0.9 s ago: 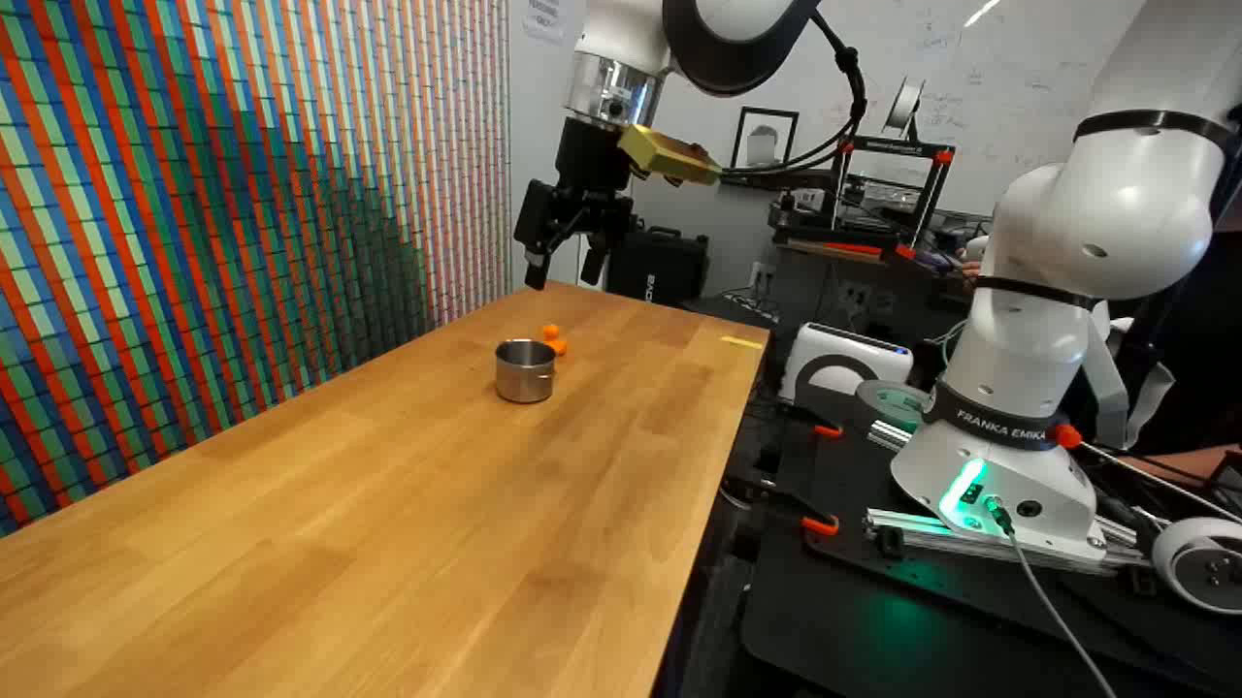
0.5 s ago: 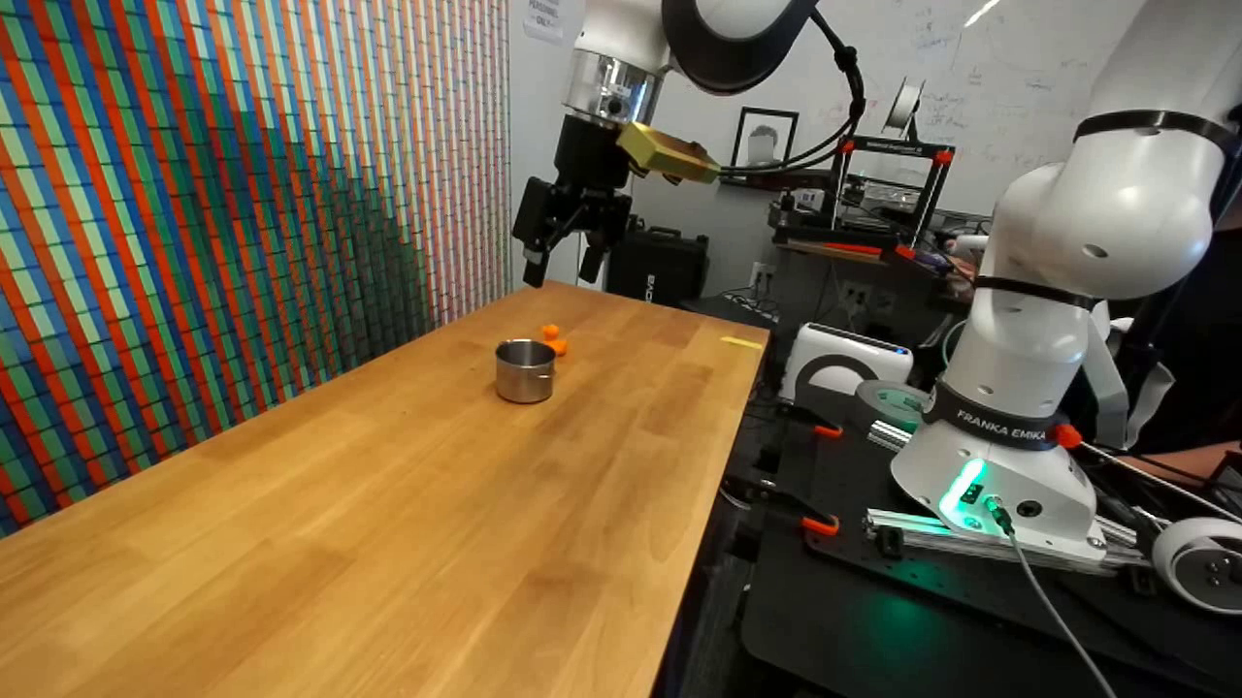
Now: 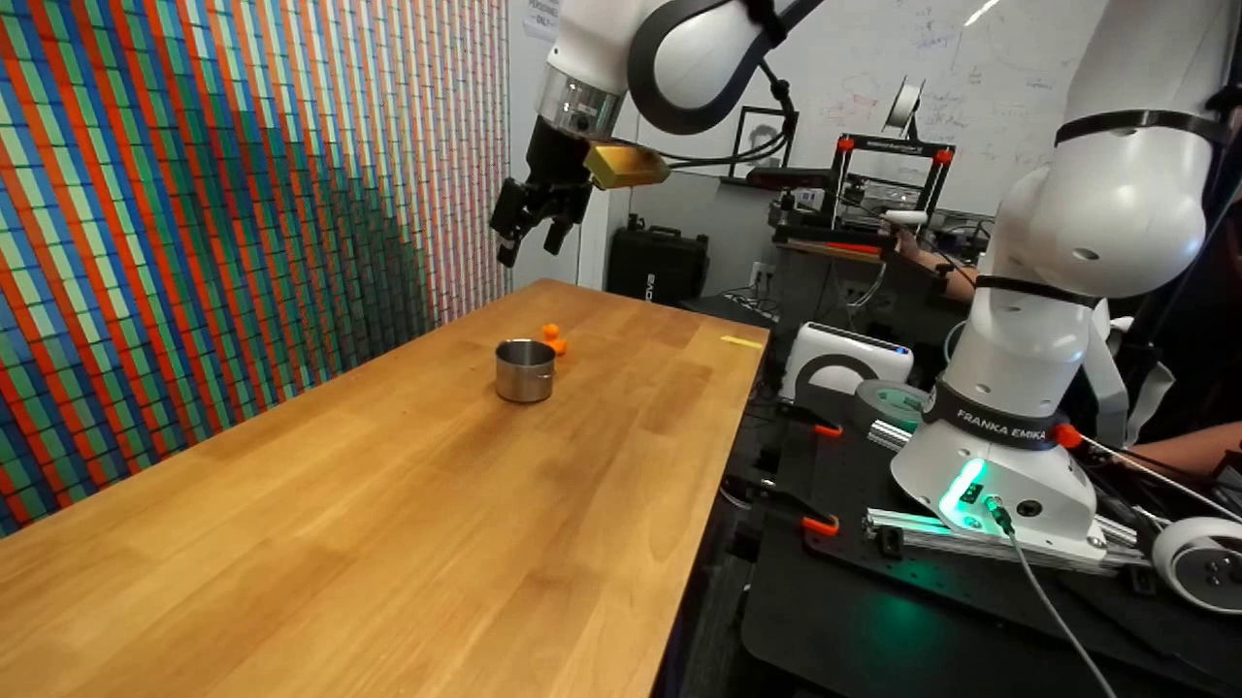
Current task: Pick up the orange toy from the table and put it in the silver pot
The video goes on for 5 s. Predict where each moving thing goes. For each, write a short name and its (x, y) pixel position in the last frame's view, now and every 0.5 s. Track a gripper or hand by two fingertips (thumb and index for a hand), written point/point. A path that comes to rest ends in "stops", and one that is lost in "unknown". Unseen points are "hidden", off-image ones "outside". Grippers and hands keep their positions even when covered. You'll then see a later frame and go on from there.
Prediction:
orange toy: (553, 341) (553, 341) (553, 341) (553, 341) (553, 341) (553, 341) (549, 341) (530, 326) (512, 301) (517, 320) (522, 337)
human hand: (900, 227)/(887, 233) (879, 240)/(863, 249) (882, 246)/(865, 256) (878, 274)/(863, 286) (867, 284)/(852, 294) (857, 294)/(841, 303) (861, 287)/(844, 295) (889, 251)/(875, 259) (908, 241)/(896, 251) (892, 264)/(879, 275) (895, 256)/(880, 268)
gripper: (548, 252)/(506, 264) (539, 265)/(501, 281) (546, 276)/(510, 294) (568, 293)/(533, 313) (577, 308)/(542, 329) (571, 334)/(545, 348) (562, 348)/(546, 356) (535, 337)/(517, 344) (519, 298)/(499, 303) (523, 324)/(503, 329) (538, 327)/(507, 337)

